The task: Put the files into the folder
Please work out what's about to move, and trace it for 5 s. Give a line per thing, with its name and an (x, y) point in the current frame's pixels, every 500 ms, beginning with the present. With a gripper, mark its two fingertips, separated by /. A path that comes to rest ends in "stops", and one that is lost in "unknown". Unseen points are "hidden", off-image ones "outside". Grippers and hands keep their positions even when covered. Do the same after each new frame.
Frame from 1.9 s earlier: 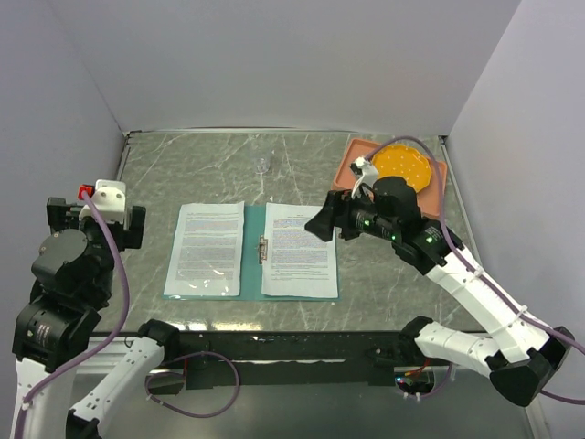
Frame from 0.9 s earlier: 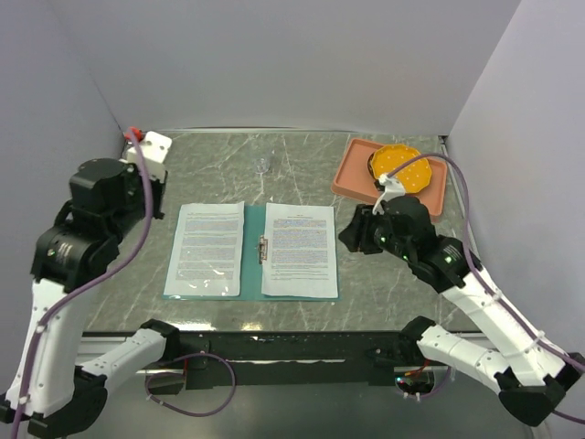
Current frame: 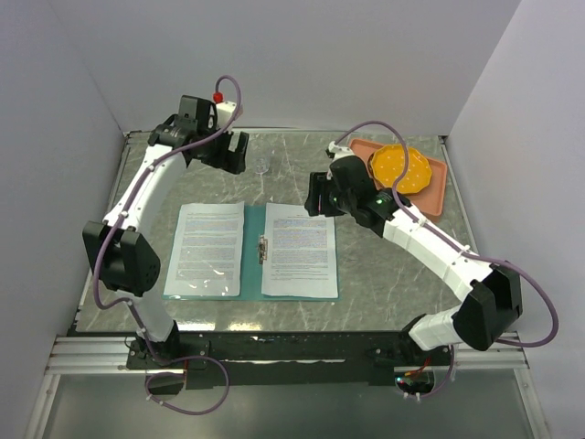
robot's left gripper: (219, 159)/(246, 169) (211, 172)/(239, 181) (221, 171)/(248, 182) (243, 185)/(268, 194) (248, 212)/(274, 221) (251, 214)/(277, 222) (252, 218)/(277, 226) stops
robot's right gripper: (307, 205)/(326, 203) (309, 226)/(330, 224) (326, 223)/(326, 223) (314, 227)/(314, 227) (285, 233)/(285, 233) (273, 227)/(273, 227) (263, 233)/(263, 233) (257, 232)/(257, 232) (253, 235)/(253, 235) (252, 237)/(252, 237) (251, 241)/(251, 241)

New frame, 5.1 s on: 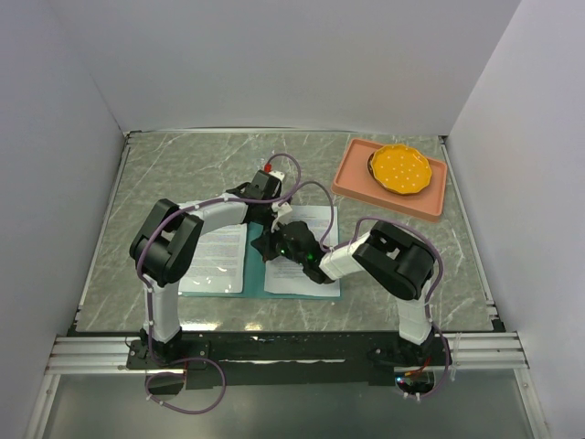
robot's right gripper: (251, 242)/(251, 242) (253, 247)/(253, 247) (253, 250)/(253, 250) (254, 252)/(254, 252) (254, 253)/(254, 253) (256, 250)/(256, 250) (256, 250)/(256, 250) (257, 251)/(257, 251) (256, 258)/(256, 258) (252, 258)/(252, 258) (249, 257)/(249, 257)

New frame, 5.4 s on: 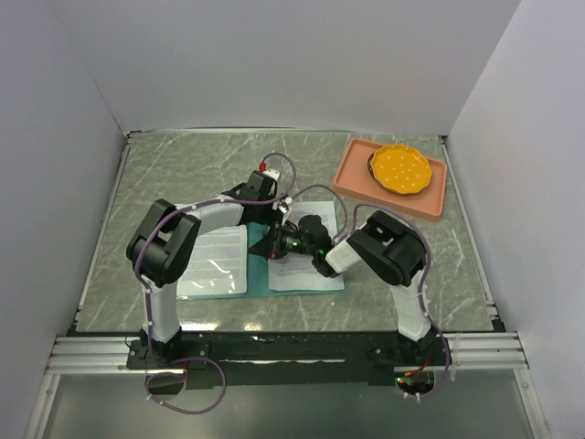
robot's right gripper: (249, 249)/(249, 249) (252, 236)/(252, 236) (256, 236)/(256, 236) (255, 242)/(255, 242) (256, 249)/(256, 249) (257, 249)/(257, 249) (258, 251)/(258, 251) (258, 252)/(258, 252) (257, 255)/(257, 255) (254, 253)/(254, 253) (255, 250)/(256, 250)

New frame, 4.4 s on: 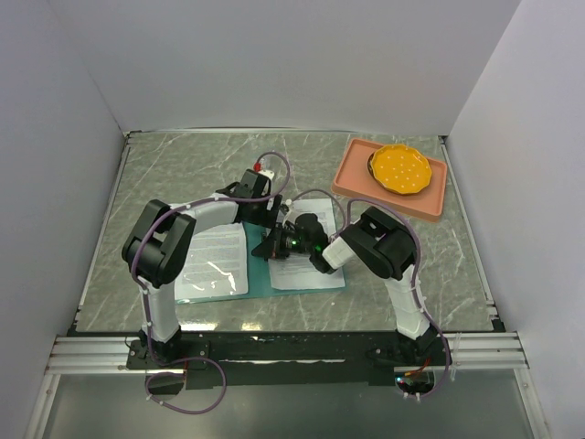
robot's left gripper: (247, 217)/(272, 225) (247, 219)/(273, 227) (239, 195)/(266, 201) (165, 199)/(193, 200) (164, 237)/(186, 234) (161, 242)/(183, 240) (161, 245)/(184, 243) (156, 241)/(177, 240) (164, 246)/(180, 243) (171, 246)/(185, 241) (188, 237)/(198, 235)
robot's right gripper: (254, 253)/(254, 253) (255, 251)/(256, 251) (253, 243)/(263, 243) (246, 230)/(263, 226) (263, 247)/(277, 243) (263, 250)/(277, 247) (260, 251)/(271, 248) stops

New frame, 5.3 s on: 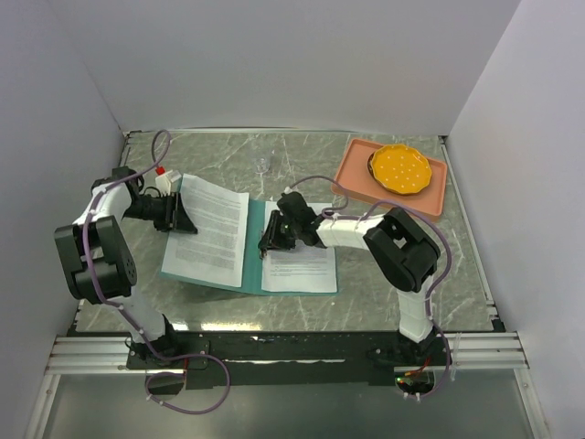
teal folder with printed sheets: (252, 242) (245, 237) (238, 232) (245, 232) (257, 235) (262, 236) (264, 240) (265, 241) (265, 241) (273, 250) (271, 256)
robot's left gripper: (192, 231)/(197, 230) (194, 227)/(197, 227) (182, 208)/(186, 208) (195, 211)/(207, 213) (225, 213)/(243, 220) (262, 215)/(272, 223) (219, 206)/(236, 212) (210, 237)/(228, 246) (220, 231)/(236, 240) (234, 247)/(247, 256) (232, 251)/(246, 260)
robot's right gripper: (262, 247)/(268, 249) (254, 245)/(272, 246) (301, 236)/(322, 240) (296, 237)/(315, 242) (286, 244)/(306, 247) (301, 248)/(322, 253) (327, 242)/(348, 249) (305, 227)/(325, 234) (297, 220)/(317, 227) (292, 221)/(311, 227) (289, 230)/(310, 236)

